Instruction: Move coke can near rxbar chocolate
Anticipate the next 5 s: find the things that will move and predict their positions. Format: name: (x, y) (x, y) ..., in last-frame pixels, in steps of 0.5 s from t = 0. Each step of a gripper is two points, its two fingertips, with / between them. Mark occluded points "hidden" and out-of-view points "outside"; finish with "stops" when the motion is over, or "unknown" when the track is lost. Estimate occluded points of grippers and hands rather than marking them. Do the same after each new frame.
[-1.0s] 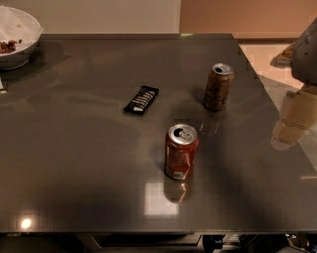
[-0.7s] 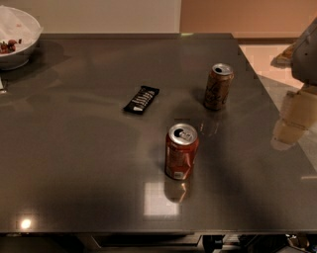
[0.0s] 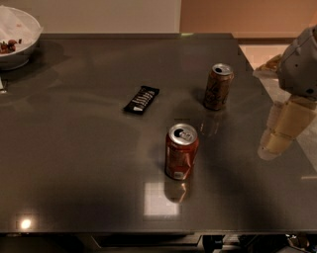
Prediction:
red coke can: (181, 152) (181, 152) (181, 152) (181, 152) (180, 151) (180, 150) (175, 146) (167, 131) (163, 115) (163, 107) (162, 101)
robot gripper: (254, 74)/(265, 156) (233, 88)/(247, 172) (212, 100)/(226, 184) (197, 110)/(209, 187) (188, 119)/(196, 175) (179, 127)/(183, 164) (172, 126)/(174, 156) (165, 110)/(165, 139) (163, 94)/(160, 121) (164, 87)/(160, 111) (163, 82)/(158, 105)

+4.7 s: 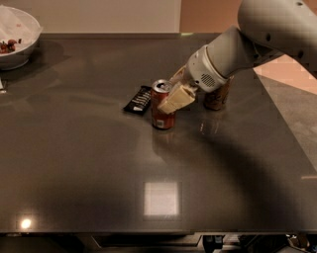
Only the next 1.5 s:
red coke can: (163, 104) (161, 100) (160, 96) (160, 95)
robot gripper: (164, 85)/(159, 108) (163, 81)/(158, 104) (161, 78)/(156, 99) (161, 78)/(155, 99)

